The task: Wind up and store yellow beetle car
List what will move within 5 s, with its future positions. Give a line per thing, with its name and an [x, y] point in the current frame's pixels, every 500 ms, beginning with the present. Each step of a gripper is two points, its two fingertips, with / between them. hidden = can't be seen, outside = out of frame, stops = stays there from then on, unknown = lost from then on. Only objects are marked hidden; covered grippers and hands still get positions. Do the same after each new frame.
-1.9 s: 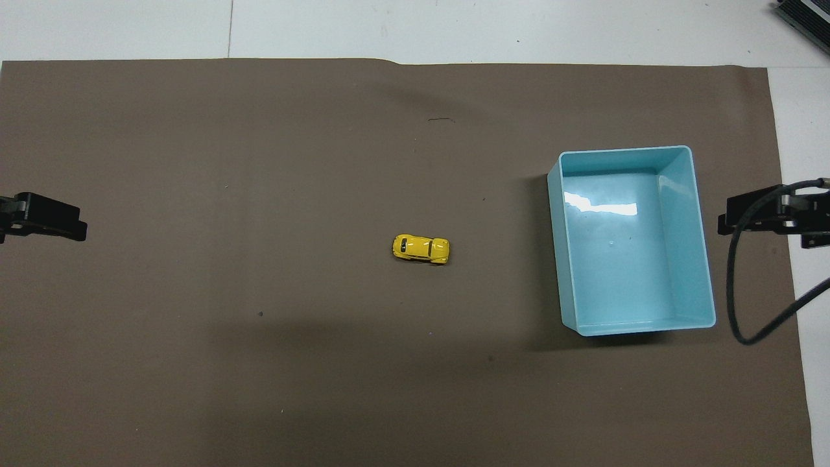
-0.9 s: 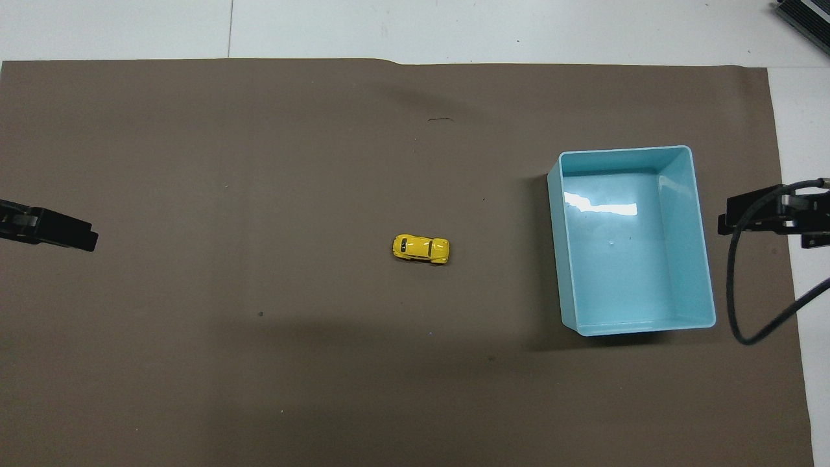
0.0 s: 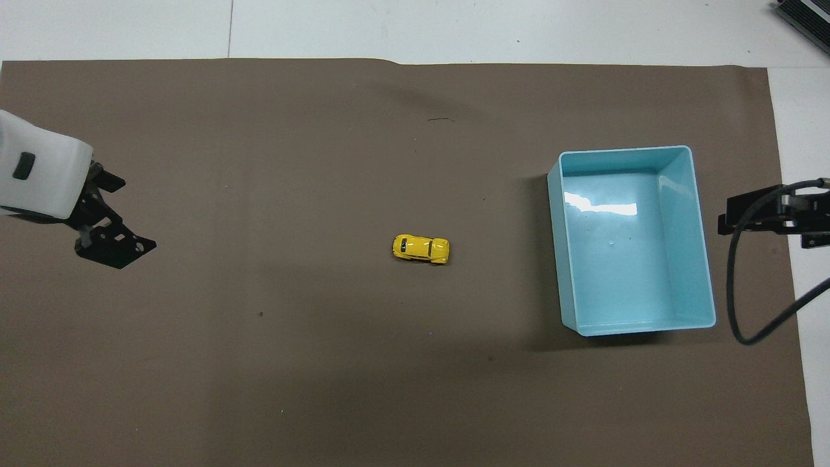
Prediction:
yellow beetle toy car: [421, 249] [421, 249] [421, 249] [421, 249] [421, 249] [421, 249] [421, 249] [416, 248] [397, 248] [374, 249] [349, 251]
robot's left gripper: [146, 244]/[116, 187] [223, 234]/[211, 175] [314, 234]/[311, 181] [371, 243]/[373, 193] [405, 262]/[402, 216] [414, 273]/[412, 228] [414, 262]/[412, 238] [409, 259]/[407, 239] [390, 259]/[388, 239] [363, 259]/[362, 239] [329, 257]/[329, 237]

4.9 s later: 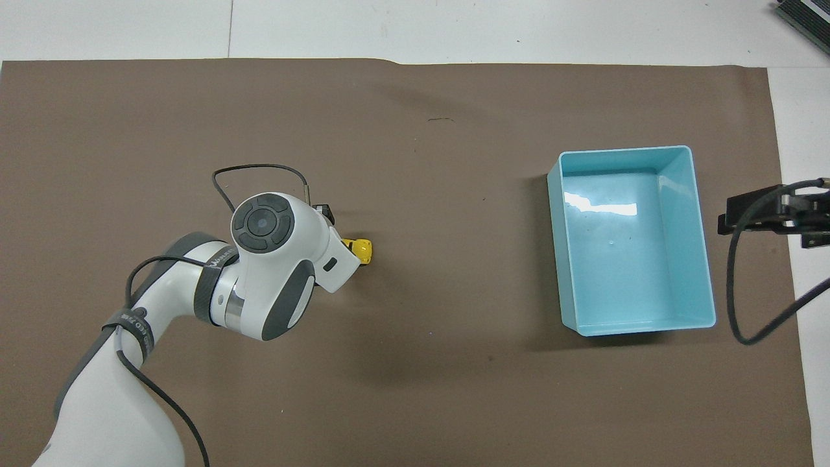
yellow beetle toy car: [344, 250] [384, 256] [474, 264] [526, 267] stops
robot's left gripper: [332, 257]/[331, 237] [311, 273]/[311, 233] [249, 252]/[231, 202] [178, 226]/[126, 196] [125, 199]/[56, 196] [70, 213]/outside [73, 215]/outside [75, 223]/outside [80, 229]/[6, 232] stops
robot's right gripper: [804, 239]/[726, 225] [804, 239]/[726, 225] [804, 239]/[726, 225] [804, 239]/[726, 225] [804, 239]/[726, 225] [804, 239]/[726, 225] [804, 239]/[726, 225] [804, 239]/[726, 225] [786, 246]/[709, 240] [708, 209]/[653, 256] [608, 207]/[586, 265]

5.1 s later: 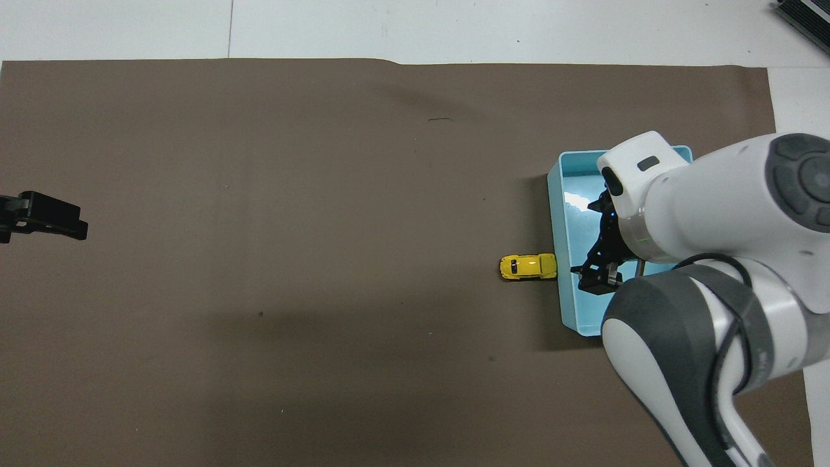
yellow beetle toy car: [529, 267] [529, 267] [529, 267] [529, 267] [525, 263] [543, 252] [601, 239] [627, 244] [624, 252] [619, 254] [617, 255]
robot's right gripper: [592, 210]/[578, 267] [561, 227]/[555, 279] [539, 229]/[536, 276] [533, 232]/[530, 277] [523, 245]/[523, 270] [523, 232]/[523, 253] [595, 224]/[596, 247] [630, 232]/[633, 254] [623, 241]/[626, 261] [615, 243]/[618, 263] [615, 237]/[620, 269]

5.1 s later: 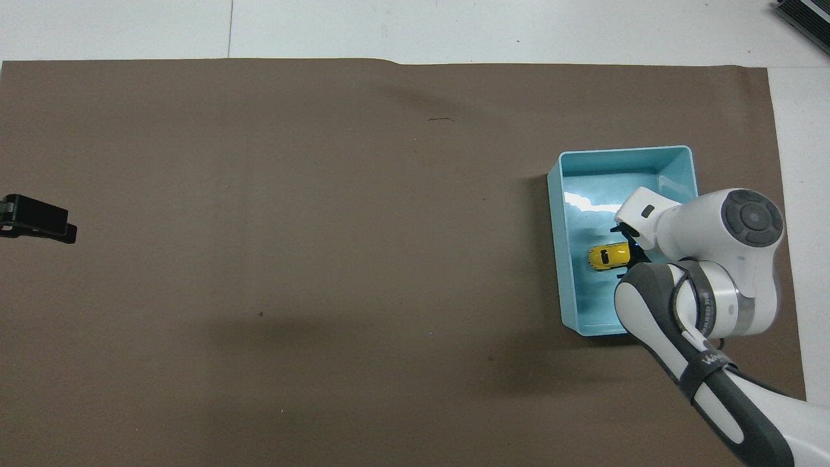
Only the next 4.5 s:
robot's right gripper: [616, 230]/[622, 272] [643, 206]/[642, 256] [700, 214]/[667, 262] [766, 226]/[701, 245] [796, 235]/[719, 221] [734, 238]/[659, 230] [731, 241]/[655, 232] [759, 230]/[686, 215] [766, 228]/[692, 213] [771, 226]/[697, 216]

